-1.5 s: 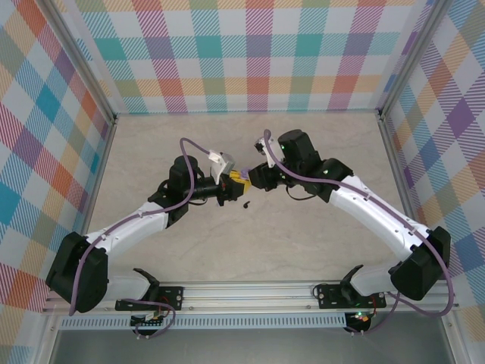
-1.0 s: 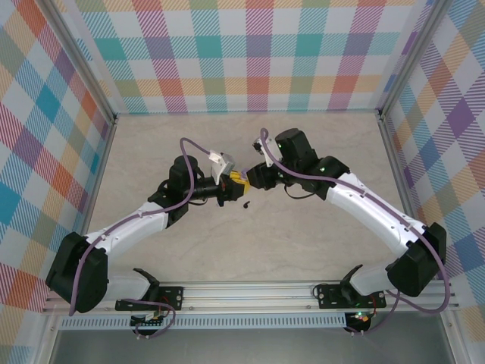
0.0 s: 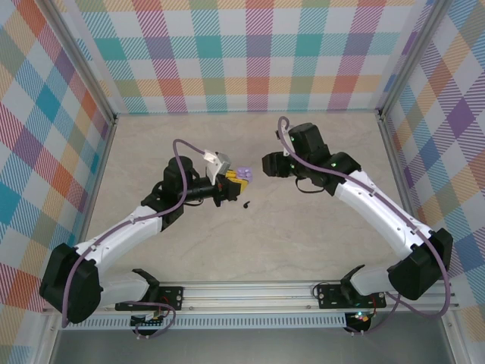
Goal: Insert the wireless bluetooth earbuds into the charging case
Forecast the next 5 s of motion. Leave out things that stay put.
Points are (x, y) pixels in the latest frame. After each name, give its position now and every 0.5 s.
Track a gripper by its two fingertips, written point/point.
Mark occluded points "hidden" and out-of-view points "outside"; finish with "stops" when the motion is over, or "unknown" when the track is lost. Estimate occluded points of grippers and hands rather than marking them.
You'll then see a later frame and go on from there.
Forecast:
purple charging case: (244, 175) (237, 178) (230, 182) (225, 184) stops
purple earbud: (248, 174) (241, 177) (234, 179) (229, 180) stops
robot's left gripper: (244, 179)/(246, 183) (234, 180)/(236, 184) (226, 188)/(228, 192) stops
robot's right gripper: (265, 163)/(278, 161) (258, 180)/(268, 180) (226, 196)/(235, 195) (213, 206)/(221, 205) (215, 206)/(223, 205) (215, 204)/(223, 203) (215, 198)/(224, 195) (215, 199)/(223, 197) (216, 202)/(224, 200) stops

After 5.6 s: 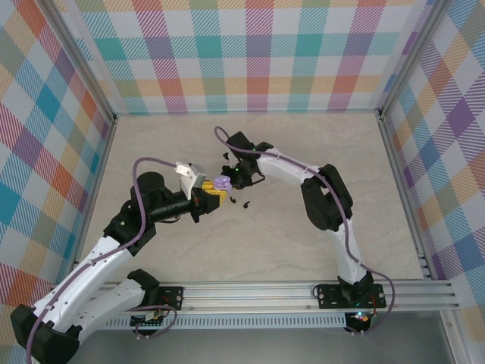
purple charging case: (222, 184) (225, 184) (233, 183) (241, 179) (251, 178) (255, 179) (254, 178) (253, 178) stops
purple earbud: (226, 180) (229, 183) (236, 183) (245, 180) (255, 177) (259, 178) hidden hidden hidden hidden hidden
purple earbud: hidden (246, 185) hidden hidden (263, 174) (259, 174) (253, 174) stops
robot's left gripper: (223, 189)/(225, 193) (226, 189)/(229, 192) (233, 188)/(236, 190) (242, 184)/(245, 185) (253, 182)/(256, 184) (255, 183)/(257, 187) (255, 183)/(257, 186) (255, 183)/(257, 185) (255, 181)/(257, 184) stops
robot's right gripper: (222, 188)/(226, 188) (245, 180)/(249, 182) (269, 176)/(272, 178) (275, 166)/(278, 167) (267, 166)/(270, 166) (257, 167)/(260, 165) (253, 168)/(256, 166) stops

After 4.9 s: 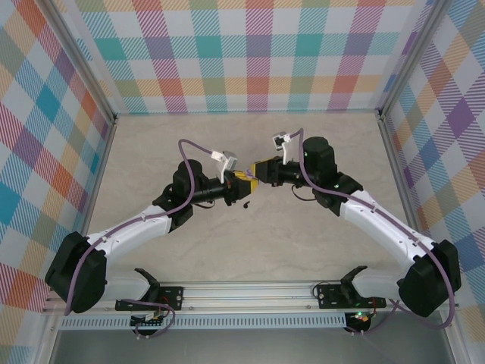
purple earbud: (250, 173) (250, 173) (251, 174) (252, 174) (252, 174) (253, 176) (254, 178) (255, 179) stops
robot's right gripper: (251, 167)/(254, 166) (250, 168)/(254, 166) (252, 167)/(256, 166) (253, 168)/(257, 166) (253, 169)/(257, 167) (253, 171)/(257, 169) (254, 172)/(258, 170) (255, 174)/(259, 172) stops

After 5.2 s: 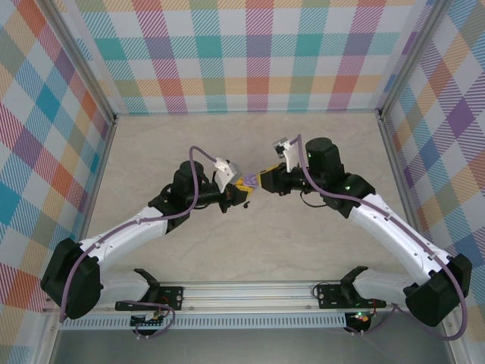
purple charging case: (249, 181) (250, 181) (250, 180) (246, 177) (235, 177) (221, 179) (212, 181) stops
purple earbud: (253, 182) (253, 182) (253, 181) (249, 179) (239, 178) (224, 180) (215, 181) stops
purple earbud: (257, 183) (258, 200) (259, 217) (250, 240) (245, 249) (245, 249) (245, 249) (245, 250) (248, 248) (255, 241) (263, 228)
robot's left gripper: (250, 185)/(252, 190) (249, 183)/(251, 188) (250, 184)/(252, 189) (248, 182)/(250, 186) (231, 180)/(236, 184) (215, 183)/(220, 186) (211, 186)/(217, 189) stops
robot's right gripper: (256, 178)/(260, 175) (258, 181)/(262, 178) (256, 182)/(261, 179) (260, 180)/(267, 178) (266, 209)/(276, 208) (249, 241)/(262, 241) (239, 246)/(250, 245) (241, 249)/(251, 249) (242, 250)/(250, 249) (252, 238)/(258, 238) (257, 227)/(266, 224)

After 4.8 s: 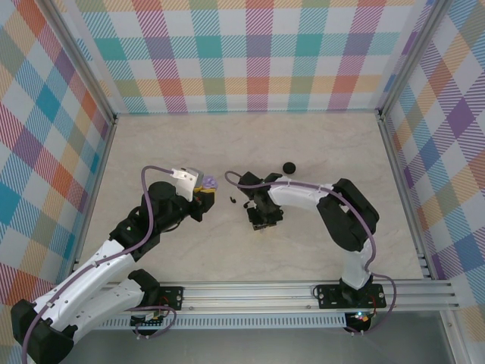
purple charging case: (209, 184) (209, 184) (210, 184) (211, 184) (210, 186) (217, 189) (225, 191) (233, 193) (240, 195) (243, 193) (244, 191)
purple earbud: (213, 184) (213, 184) (214, 184) (214, 184) (214, 186) (221, 190) (229, 192) (237, 194) (244, 195) (247, 193) (248, 191)
purple earbud: (264, 228) (263, 228) (263, 227) (263, 227) (262, 227) (266, 225) hidden hidden hidden hidden (241, 186)
robot's left gripper: (209, 188)/(214, 191) (209, 188)/(214, 191) (210, 188)/(216, 191) (210, 189)/(215, 191) (210, 190)/(215, 193) (217, 194)/(222, 196) (228, 198)/(233, 200) (235, 200)/(239, 203) (241, 197)/(244, 201) (244, 198)/(247, 203) (244, 196)/(247, 200)
robot's right gripper: (259, 227)/(264, 226) (255, 226)/(267, 224) (257, 225)/(266, 225) (257, 225)/(265, 225) (257, 225)/(263, 225) (260, 222)/(266, 222) (270, 206)/(275, 208) (262, 187)/(266, 189) (253, 178)/(257, 178) (243, 181)/(247, 180) (240, 180)/(244, 180)

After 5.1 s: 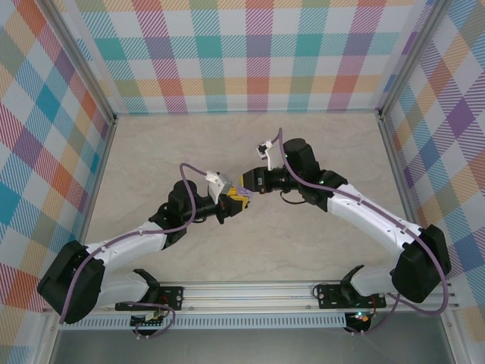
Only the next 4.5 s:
purple charging case: (244, 191) (243, 189) (243, 188) (242, 187) (243, 187) (246, 185) (248, 185) stops
purple earbud: (248, 191) (247, 190) hidden hidden (247, 186) (249, 183) (252, 182) stops
robot's left gripper: (244, 195)/(247, 199) (244, 193)/(247, 197) (244, 191)/(247, 195) (244, 191)/(247, 195) (243, 192)/(246, 195) (246, 190)/(248, 194) (249, 189)/(251, 193) (253, 187)/(254, 190) (253, 188)/(255, 192) (251, 191)/(252, 194)
robot's right gripper: (239, 181)/(243, 180) (238, 181)/(242, 180) (239, 182)/(242, 181) (235, 184)/(242, 182) (249, 172)/(258, 170) (260, 177)/(263, 176) (253, 182)/(255, 182) (257, 181)/(259, 180) (261, 181)/(262, 180) (260, 179)/(263, 178)

